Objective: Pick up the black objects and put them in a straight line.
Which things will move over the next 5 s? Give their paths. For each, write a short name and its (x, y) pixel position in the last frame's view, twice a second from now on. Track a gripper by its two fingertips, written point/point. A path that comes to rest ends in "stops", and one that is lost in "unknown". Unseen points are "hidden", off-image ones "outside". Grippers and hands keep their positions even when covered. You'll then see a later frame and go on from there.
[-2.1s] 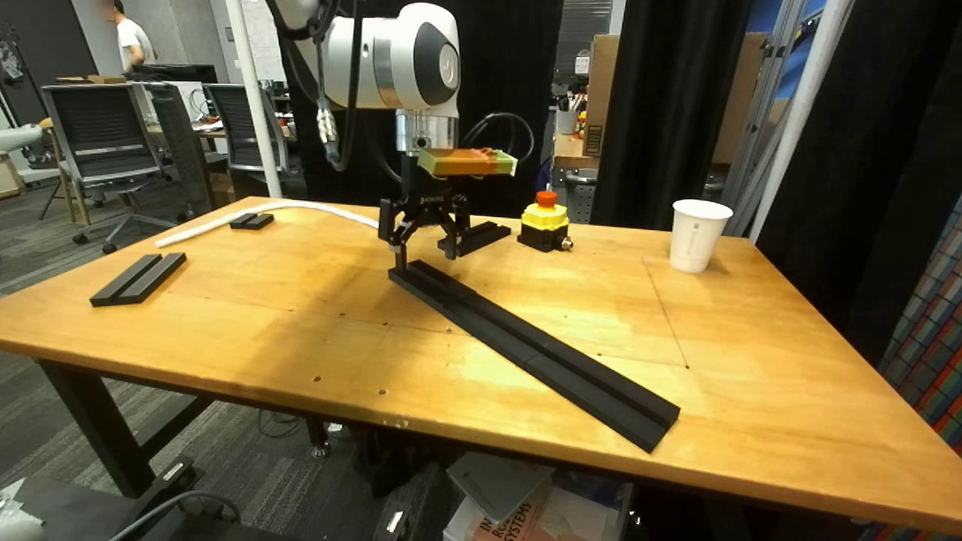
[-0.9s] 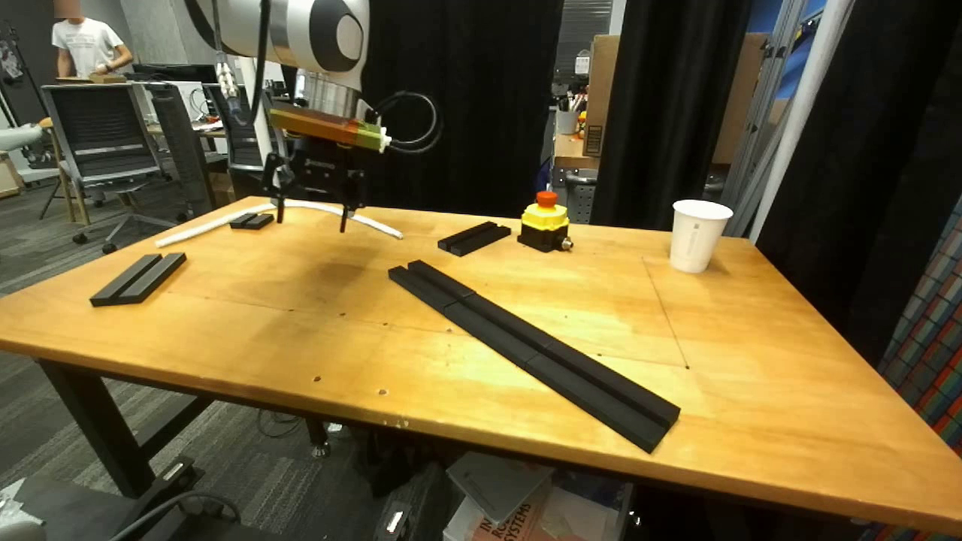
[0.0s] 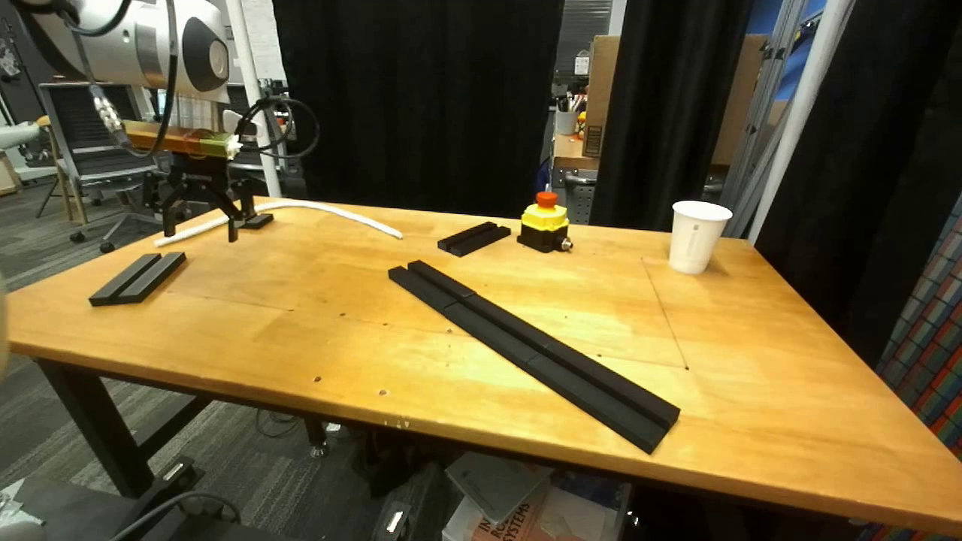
black grooved track piece: (138, 278) (138, 278) (138, 278) (138, 278) (138, 278) (138, 278) (138, 278) (139, 278) (154, 276) (203, 267) (277, 236)
gripper: (233, 239)/(175, 235) (196, 245)/(136, 243) (153, 254)/(88, 253) (150, 256)/(85, 256) (171, 264)/(109, 263) (174, 270)/(112, 269) (167, 275)/(104, 274) (172, 278)/(112, 278) (178, 276)/(132, 281) (230, 269)/(186, 277) (305, 232)/(263, 242)

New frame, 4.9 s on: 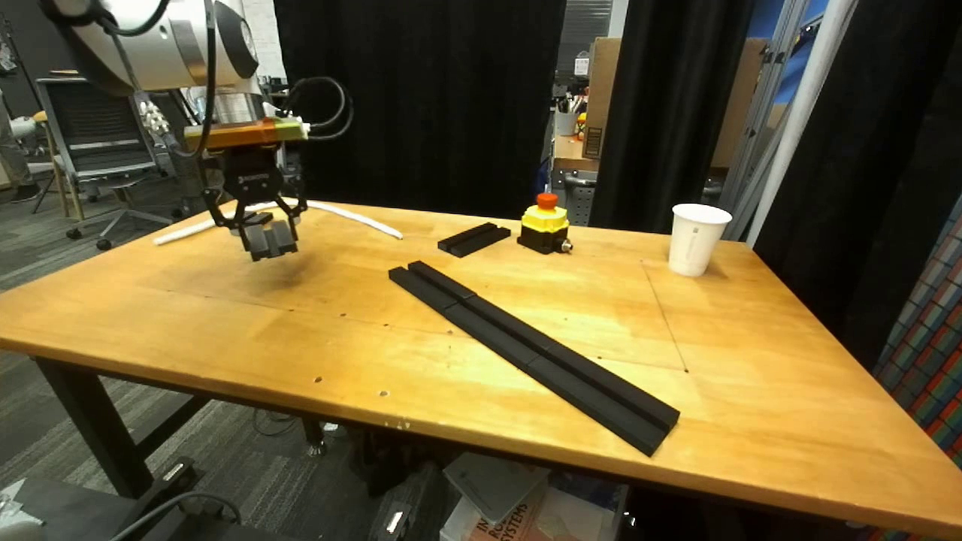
black grooved track piece: (269, 239) (328, 215) (359, 221) (373, 230) (387, 239) (387, 244) (386, 248) stops
gripper: (296, 238)/(254, 247) (353, 215)/(315, 223) (383, 222)/(350, 230) (406, 241)/(375, 249) (410, 243)/(380, 249) (408, 246)/(378, 251) (407, 249)/(377, 254) stops

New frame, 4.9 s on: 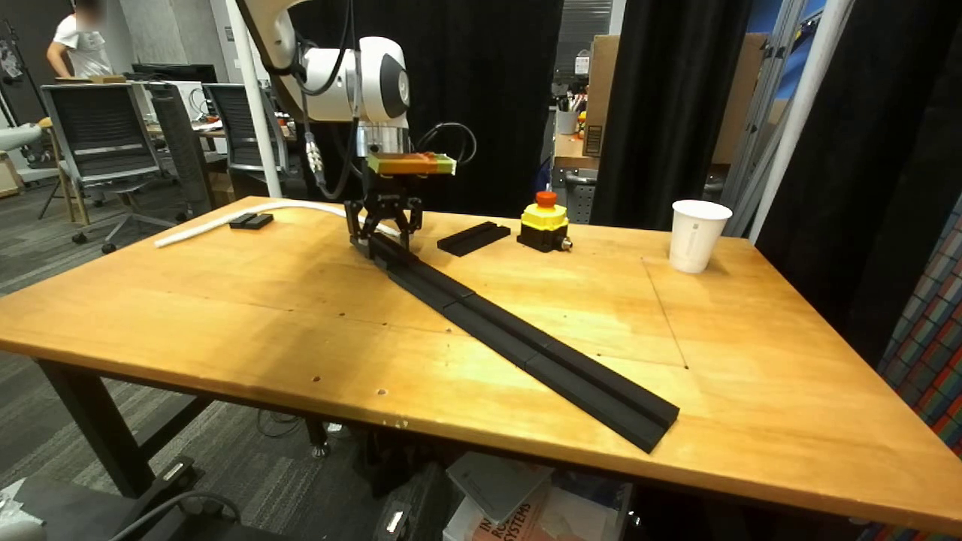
black grooved track piece: (600, 392) (600, 392) (601, 392) (602, 393) (604, 394) (614, 397) (616, 398) (616, 398) (614, 403) (610, 409) (607, 415)
gripper: (405, 253)/(373, 258) (399, 255)/(368, 262) (397, 256)/(366, 263) (397, 256)/(366, 264) (398, 257)/(368, 267) (401, 259)/(371, 269) (405, 262)/(365, 276) (408, 263)/(366, 276) (409, 263)/(377, 273) (416, 264)/(373, 276) (424, 260)/(377, 270)

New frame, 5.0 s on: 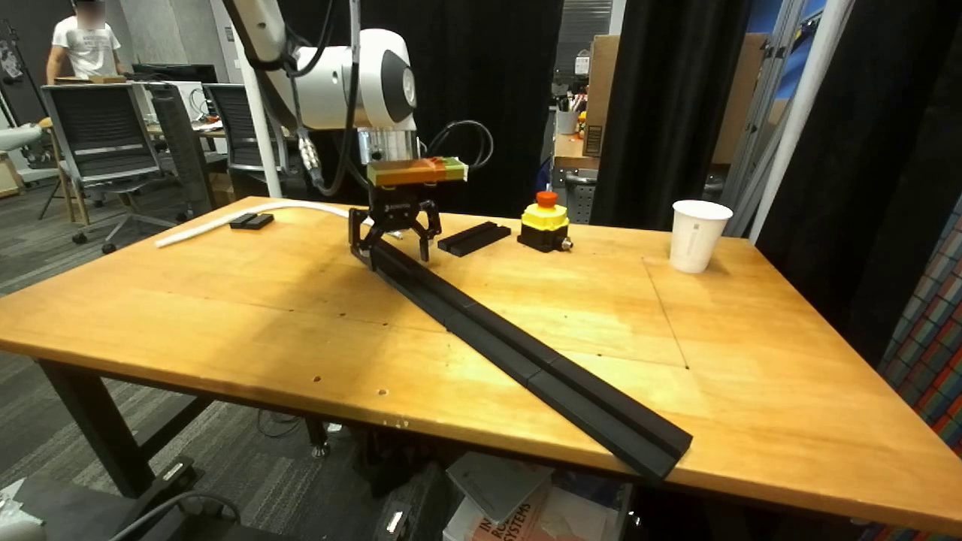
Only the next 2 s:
gripper: (424, 260)/(377, 270) (411, 199)/(352, 200) (366, 167)/(292, 157) (323, 140)/(230, 133) (250, 114)/(126, 115)

